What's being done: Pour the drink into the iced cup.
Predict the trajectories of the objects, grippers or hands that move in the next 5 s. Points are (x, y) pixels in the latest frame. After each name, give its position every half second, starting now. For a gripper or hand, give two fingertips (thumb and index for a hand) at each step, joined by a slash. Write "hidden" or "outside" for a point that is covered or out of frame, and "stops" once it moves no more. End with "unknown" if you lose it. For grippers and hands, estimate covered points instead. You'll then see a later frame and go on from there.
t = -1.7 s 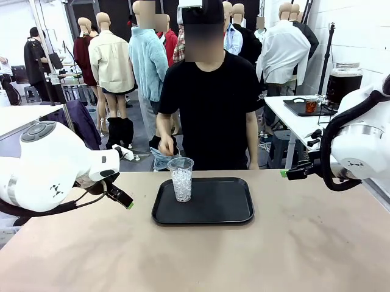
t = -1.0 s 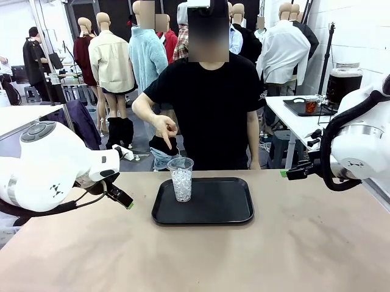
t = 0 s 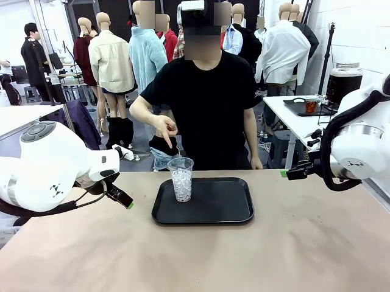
hand on the left: (174, 131)/(172, 148) (174, 129)/(170, 146) (177, 128)/(173, 144) (179, 127)/(175, 144) stops
robot's left gripper: (131, 206)/(112, 195) (131, 206)/(113, 195) (140, 192)/(130, 179) (151, 192)/(149, 177) (153, 190)/(151, 176) (160, 177)/(159, 164) (167, 187)/(167, 175) (172, 184)/(171, 172) (174, 187)/(175, 175) (177, 188)/(178, 176) (178, 188)/(180, 177)

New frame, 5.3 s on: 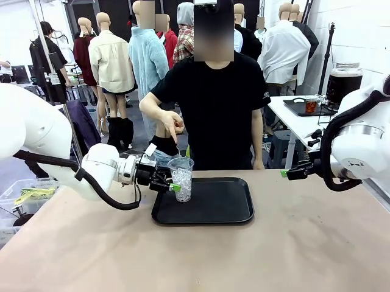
clear plastic cup with ice: (182, 179) (182, 179) (182, 179) (183, 179) (182, 179) (182, 178) (181, 174) (179, 165) (176, 156) (178, 147) (179, 137)
hand on the left: (182, 127)/(177, 143) (182, 127)/(177, 143) (182, 125)/(177, 142) (182, 125)/(178, 142) (182, 124)/(177, 140) (182, 122)/(177, 138) (184, 128)/(180, 143) (188, 148)/(184, 157) (192, 168)/(189, 172) (190, 161)/(182, 168) (187, 155)/(175, 163)
robot's left gripper: (181, 189)/(183, 178) (183, 191)/(185, 179) (185, 190)/(188, 178) (188, 190)/(189, 181) (187, 190)/(189, 180) (187, 187)/(189, 181) (187, 187)/(188, 180) (184, 180)/(185, 174) (182, 165)/(183, 159) (186, 149)/(185, 143) (185, 144)/(184, 139)

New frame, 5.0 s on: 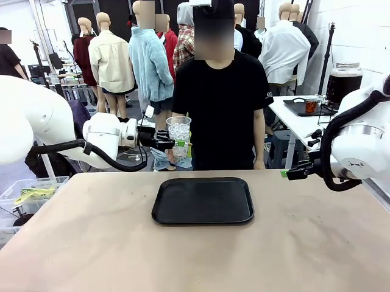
clear plastic cup with ice: (179, 137) (180, 139) (179, 136) (178, 133) (177, 129) (176, 126) (181, 128) (206, 123) (232, 119) (258, 118) (274, 113)
hand on the left: (187, 155)/(175, 163) (191, 144)/(181, 158) (191, 142)/(182, 154) (190, 138)/(182, 149) (189, 134)/(181, 144) (187, 132)/(180, 141) (191, 133)/(185, 143) (213, 129)/(212, 137) (235, 125)/(240, 132) (259, 123)/(265, 128) (275, 117)/(281, 120)
hand on the right: (255, 170)/(258, 175) (255, 170)/(259, 175) (255, 170)/(260, 175) (254, 169)/(259, 175) (254, 169)/(258, 175) (253, 168)/(258, 174) (255, 166)/(261, 171) (255, 162)/(260, 167) (255, 158)/(259, 162) (250, 149)/(252, 154) (260, 124)/(261, 129)
robot's left gripper: (185, 144)/(184, 139) (186, 145)/(185, 140) (186, 145)/(185, 138) (181, 145)/(180, 135) (173, 147)/(172, 137) (148, 170)/(143, 160) (139, 173)/(129, 164) stops

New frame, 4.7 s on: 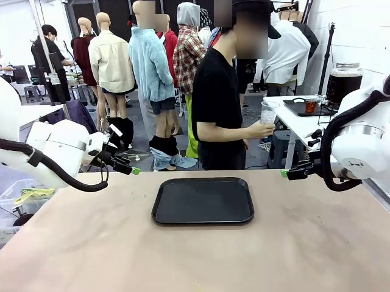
clear plastic cup with ice: (268, 118) (278, 110) (287, 110) (296, 112) (303, 114) (310, 115) stops
hand on the left: (269, 122)/(275, 127) (279, 113)/(285, 116) (287, 112)/(293, 115) (295, 112)/(300, 116) (315, 104)/(320, 107) (324, 90)/(327, 94) (327, 88)/(330, 92) (330, 89)/(333, 93) stops
hand on the right: (247, 144)/(247, 150) (269, 111)/(271, 115) (281, 106)/(284, 109) (290, 107)/(294, 110) (297, 108)/(302, 110) outside outside outside outside outside outside

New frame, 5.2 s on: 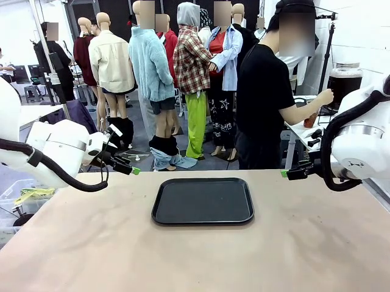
clear plastic cup with ice: (311, 114) (311, 114) (311, 114) (309, 115) (299, 113) hidden hidden (300, 97) (302, 97) stops
hand on the left: (330, 89)/(333, 93) (330, 89)/(332, 92) (327, 89)/(330, 92) (321, 91)/(324, 96) (305, 113)/(310, 115) outside (291, 100)/(293, 103) (292, 100)/(294, 103) (290, 102)/(291, 105) (283, 107)/(284, 109) (257, 122)/(257, 125)
hand on the right: outside outside outside outside (295, 114)/(299, 111) outside outside (300, 99)/(300, 94) (297, 100)/(299, 96) (292, 106)/(296, 104) (283, 130)/(288, 130)

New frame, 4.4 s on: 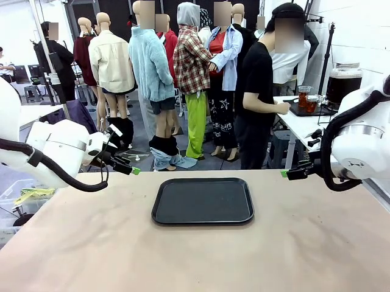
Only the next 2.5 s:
hand on the left: (288, 103)/(289, 106) (262, 119)/(262, 122) (237, 134)/(235, 138) (212, 151)/(210, 154) (193, 167)/(191, 172) (186, 170)/(183, 174)
hand on the right: (294, 101)/(298, 99) (285, 125)/(290, 125) (276, 149)/(281, 152) (267, 168)/(272, 173) (259, 169)/(264, 174) (260, 168)/(266, 172)

